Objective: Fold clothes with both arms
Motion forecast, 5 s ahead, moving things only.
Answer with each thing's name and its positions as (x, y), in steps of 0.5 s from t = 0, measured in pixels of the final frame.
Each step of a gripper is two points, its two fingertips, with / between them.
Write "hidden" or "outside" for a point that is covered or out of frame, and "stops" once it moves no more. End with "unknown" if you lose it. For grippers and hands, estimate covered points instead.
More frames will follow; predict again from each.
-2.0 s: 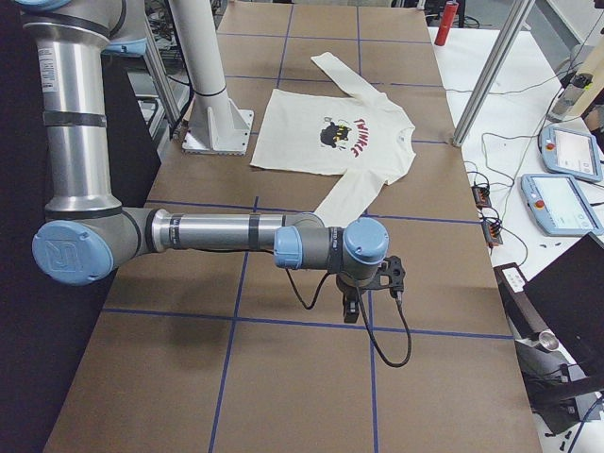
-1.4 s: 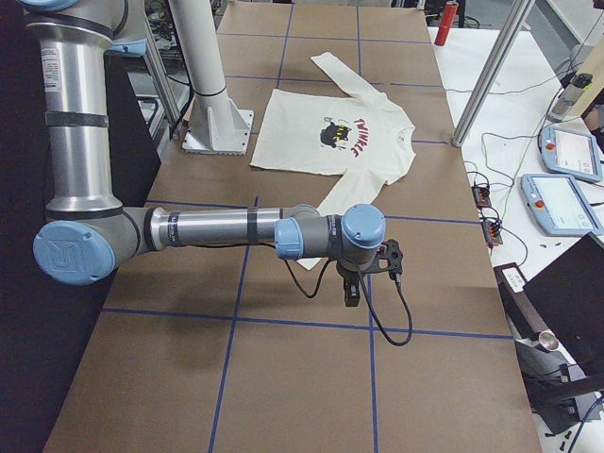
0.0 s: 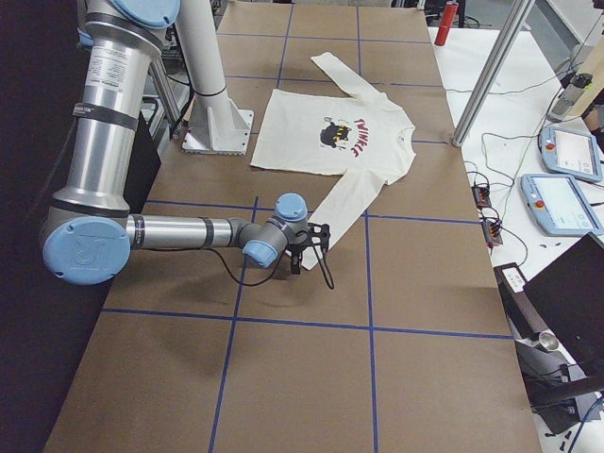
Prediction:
cream long-sleeve printed shirt: (337, 144) (337, 144) (337, 144) (337, 144) (337, 144) (337, 139) (338, 134) (337, 132) stops
robot's right gripper: (302, 246)/(299, 270) (299, 249)/(297, 272) (299, 250)/(297, 268) (299, 251)/(299, 258) (302, 240)/(302, 240) (330, 191)/(330, 191) (367, 128)/(367, 128) (388, 84)/(388, 85) (372, 89)/(372, 89) (370, 79)/(370, 80) (371, 68)/(373, 80)

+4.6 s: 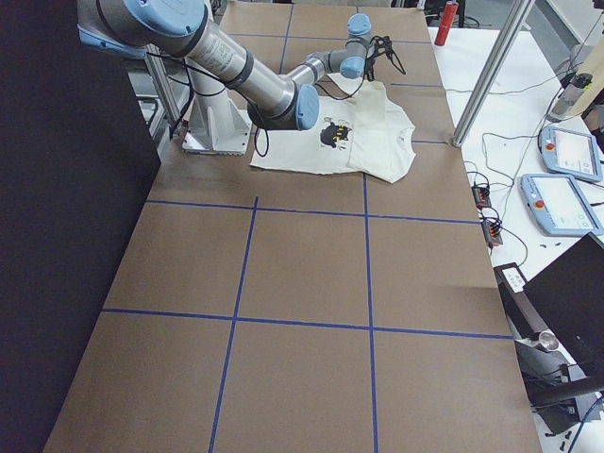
robot's left gripper: outside outside outside (334, 14)/(336, 20) (318, 40)/(323, 47) (319, 48)/(324, 56) (320, 49)/(325, 58) (318, 51)/(323, 60) (318, 53)/(322, 61) stops
robot's right gripper: (371, 79)/(371, 79) (370, 65)/(373, 81) (374, 72)/(374, 89) (379, 112)/(381, 129) (368, 147)/(374, 165) (357, 159)/(363, 178) stops

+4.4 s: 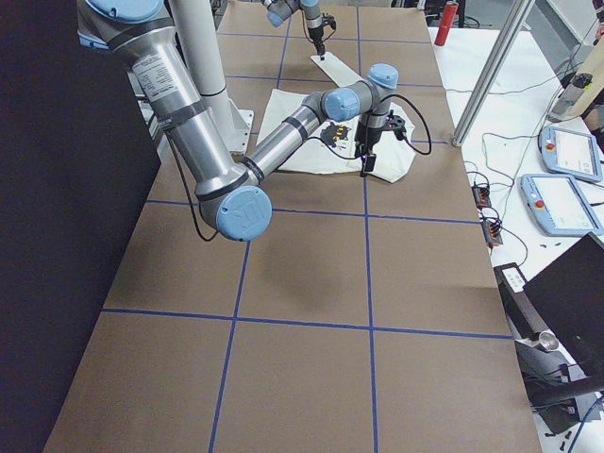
robot's left gripper: (319, 56)/(322, 60) (320, 57)/(321, 59) (320, 58)/(320, 59) (327, 63)/(327, 63) (352, 63)/(353, 64) (368, 43)/(368, 43) (378, 70)/(379, 70) (378, 132)/(381, 132) (372, 136)/(382, 137) (361, 112)/(368, 116) (346, 79)/(348, 86)
robot's right gripper: (357, 158)/(363, 176) (357, 158)/(363, 177) (357, 159)/(363, 178) (354, 165)/(360, 184) (339, 184)/(343, 204) (334, 192)/(338, 212) (335, 190)/(339, 211) (336, 188)/(340, 209) (338, 181)/(342, 202) (335, 166)/(335, 186) (307, 153)/(303, 171)

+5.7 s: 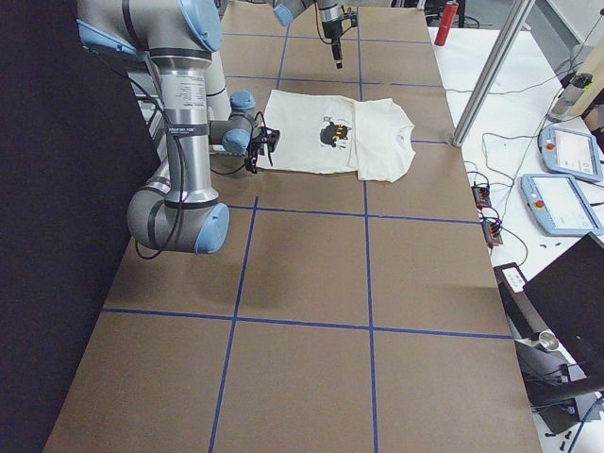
robot's left gripper: (340, 61)/(340, 69) (340, 60)/(339, 68) (340, 60)/(339, 68) (339, 60)/(339, 68) (339, 61)/(339, 69) (339, 61)/(339, 69) (339, 60)/(338, 69) (339, 60)/(338, 69) (337, 61)/(337, 69) (323, 69)/(326, 77) (289, 82)/(294, 91)
robot's right gripper: (264, 156)/(257, 173) (257, 157)/(249, 173) (255, 162)/(251, 170) (256, 164)/(253, 170) (255, 168)/(254, 170) (255, 166)/(253, 170) (255, 165)/(252, 170) (254, 165)/(252, 169) (255, 165)/(255, 165) (259, 158)/(258, 158) (261, 156)/(261, 156)

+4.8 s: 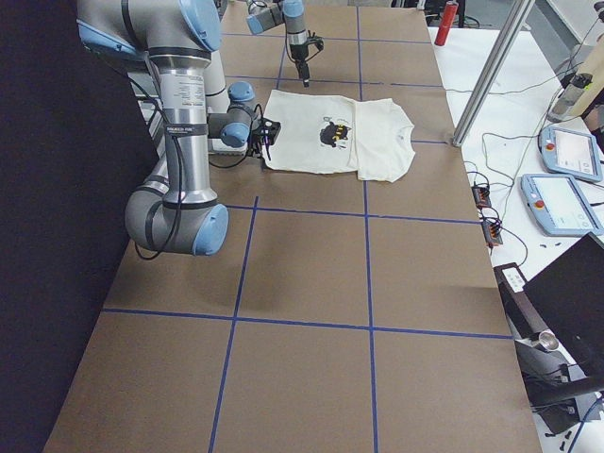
robot's left gripper: (305, 78)/(309, 86) (274, 86)/(279, 95) (266, 88)/(271, 96) (270, 86)/(274, 95) (272, 88)/(275, 96) (273, 90)/(275, 96) (273, 91)/(275, 96) (275, 93)/(276, 94) (275, 91)/(276, 91) (271, 80)/(271, 80) (259, 77)/(259, 77)
robot's right gripper: (260, 158)/(260, 158) (262, 154)/(262, 154) (262, 152)/(262, 153) (262, 152)/(262, 152) (263, 152)/(262, 152) (263, 152)/(263, 153) (263, 152)/(263, 153) (264, 152)/(264, 153) (264, 151)/(264, 152) (258, 152)/(258, 153) (240, 154)/(240, 154)

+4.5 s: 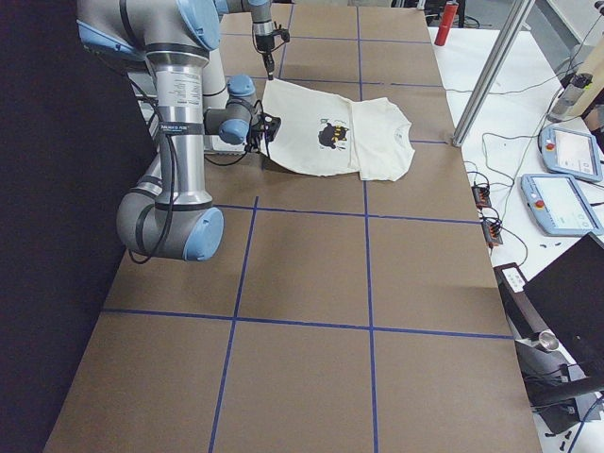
cream long-sleeve printed shirt: (333, 133) (327, 133) (320, 134) (319, 134) (330, 135) (340, 136) (345, 136) (347, 137) stops
robot's left gripper: (271, 80)/(271, 80) (259, 77)/(259, 77) (252, 73)/(252, 73) (258, 73)/(259, 73) (284, 67)/(284, 67) (317, 68)/(317, 68) (335, 65)/(335, 65) (350, 74)/(351, 74) (363, 88)/(364, 88) (371, 86)/(371, 87) (375, 89)/(375, 89)
robot's right gripper: (259, 152)/(258, 153) (240, 154)/(240, 154) (232, 151)/(232, 152) (262, 143)/(262, 144) (300, 146)/(299, 146) (327, 145)/(327, 146) (356, 146)/(356, 147) (380, 153)/(380, 153) (386, 161)/(386, 162) stops

